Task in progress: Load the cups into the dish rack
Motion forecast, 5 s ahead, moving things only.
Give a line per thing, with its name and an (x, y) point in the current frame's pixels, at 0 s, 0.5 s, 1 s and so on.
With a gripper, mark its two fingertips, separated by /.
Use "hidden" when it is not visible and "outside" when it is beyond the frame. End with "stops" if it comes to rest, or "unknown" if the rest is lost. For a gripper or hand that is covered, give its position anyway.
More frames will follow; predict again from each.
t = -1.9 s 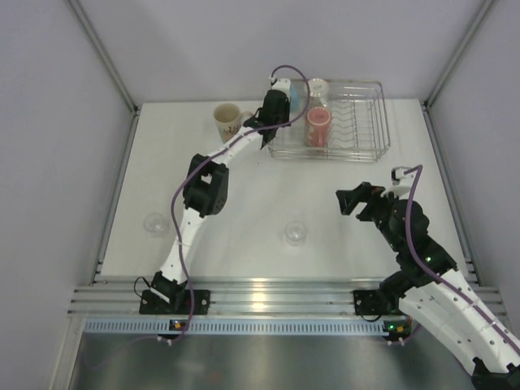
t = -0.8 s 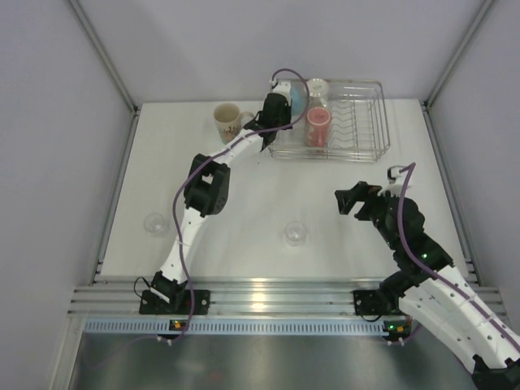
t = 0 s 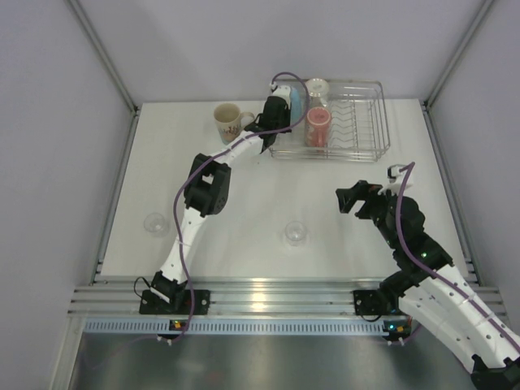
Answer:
robot's left gripper: (284, 121)/(288, 122) (284, 120)/(290, 121) (283, 125)/(292, 126) (284, 114)/(293, 115) (288, 108)/(289, 108) (283, 118)/(290, 119) (285, 114)/(289, 115) (285, 114)/(289, 115) (281, 120)/(291, 122) (279, 115)/(289, 116) (273, 91)/(288, 93)

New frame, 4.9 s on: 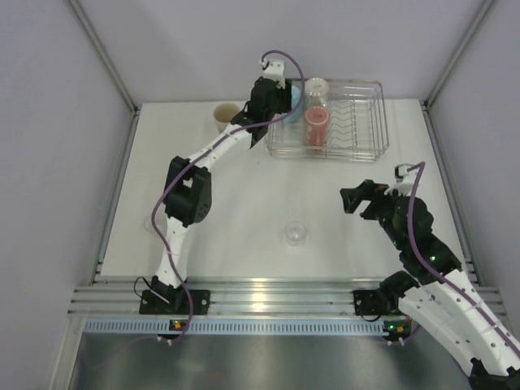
tall cream mug with coral pattern: (230, 124) (230, 124) (230, 124) (230, 124) (234, 125) (236, 129) (235, 140) (234, 157) (232, 173) (237, 177) (240, 181)
robot's left gripper: (277, 95)/(290, 97) (246, 97)/(261, 98) (202, 117)/(219, 113) (205, 121)/(220, 115) (214, 125)/(223, 121) (218, 123)/(218, 123) (213, 142)/(214, 141) (215, 162)/(216, 162) (217, 165)/(218, 165) (221, 166)/(222, 166) (224, 164)/(229, 163)
robot's right gripper: (343, 189)/(369, 191) (341, 192)/(366, 193) (341, 195)/(365, 196) (340, 196)/(364, 197) (340, 195)/(364, 196) (338, 196)/(362, 196) (322, 180)/(346, 181) (265, 150)/(288, 146) (240, 161)/(260, 156) (238, 172)/(254, 167) (247, 173)/(249, 172)

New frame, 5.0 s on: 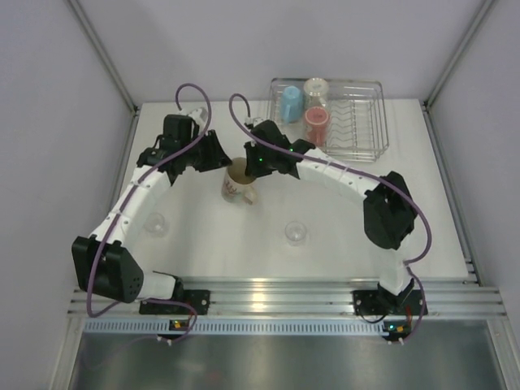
tall cream mug with coral pattern: (240, 181) (278, 147) (285, 126) (278, 118) (275, 118) (283, 123) (277, 125) (277, 121) (278, 120) (279, 121) (281, 126)
robot's left gripper: (223, 163)/(231, 161) (224, 123)/(241, 123) (244, 133)/(253, 134) (275, 141)/(281, 152) (280, 149)/(286, 162) (275, 151)/(284, 163) (285, 148)/(289, 159) (293, 149)/(289, 156) (297, 147)/(293, 152) (297, 148)/(296, 149) (296, 154)/(297, 154)
robot's right gripper: (248, 174)/(250, 173) (289, 145)/(290, 145) (299, 116)/(300, 116) (289, 112)/(289, 113) (287, 112)/(287, 112) (299, 113)/(299, 113) (290, 115)/(291, 115) (287, 113)/(287, 113) (288, 112)/(287, 112) (288, 115)/(288, 115) (291, 127)/(291, 126)

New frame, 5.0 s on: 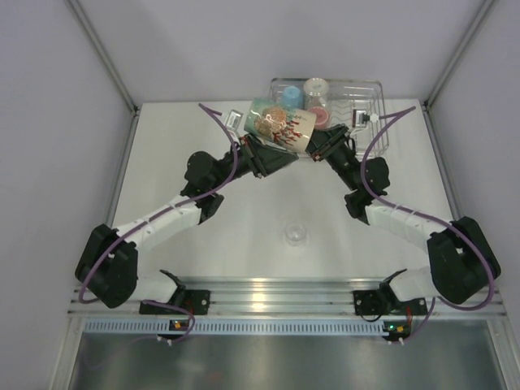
tall cream mug with coral pattern: (280, 126) (283, 129) (282, 107) (287, 103) (296, 115) (292, 121) stops
robot's left gripper: (297, 153)/(297, 154) (296, 157)/(297, 158) (287, 140)/(291, 141) (275, 124)/(281, 126) (283, 132)/(288, 133) (280, 136)/(285, 137) stops
robot's right gripper: (291, 126)/(291, 126) (304, 138)/(305, 139) (323, 158)/(329, 161) (345, 174)/(362, 171) (353, 180)/(374, 178) (359, 179)/(381, 178) (362, 176)/(384, 176) (363, 174)/(386, 175) (326, 122)/(345, 123) (300, 96)/(313, 99) (293, 94)/(303, 96)

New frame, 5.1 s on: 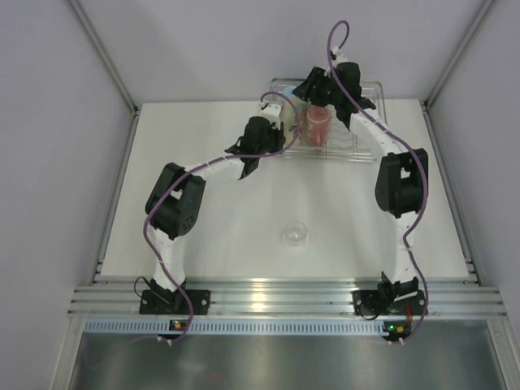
robot's left gripper: (280, 137)/(285, 139) (280, 136)/(285, 138) (282, 134)/(288, 136) (284, 128)/(293, 131) (281, 124)/(292, 127) (284, 125)/(294, 128) (283, 131)/(290, 133) (286, 130)/(287, 130) (285, 128)/(287, 129) (282, 128)/(284, 129) (273, 127)/(285, 130)
robot's right gripper: (292, 94)/(301, 96) (295, 101)/(299, 101) (294, 104)/(298, 103) (286, 111)/(290, 110) (289, 112)/(292, 112) (290, 113)/(293, 113) (290, 113)/(293, 113) (291, 113)/(293, 113) (291, 113)/(294, 113) (293, 114)/(296, 114) (294, 110)/(302, 111)

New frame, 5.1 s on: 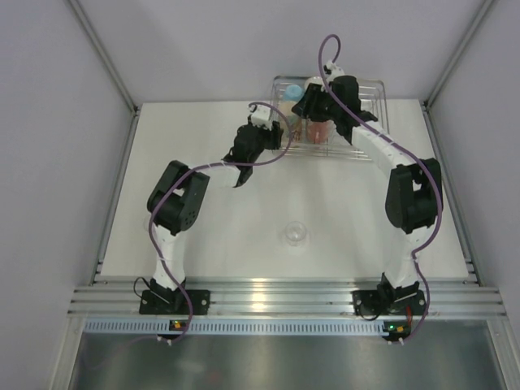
robot's left gripper: (269, 126)/(282, 130) (269, 116)/(284, 118) (271, 109)/(283, 106) (277, 111)/(283, 109) (280, 110)/(285, 109) (280, 114)/(291, 113) (258, 101)/(280, 101) (215, 138)/(241, 136) (169, 162)/(192, 146) (149, 199)/(162, 179) (153, 217)/(162, 199)
robot's right gripper: (293, 110)/(303, 111) (291, 105)/(302, 107) (294, 111)/(300, 113) (295, 111)/(298, 112) (297, 112)/(301, 113) (295, 112)/(304, 113) (298, 99)/(322, 100) (324, 156)/(349, 157) (332, 177)/(356, 177) stops

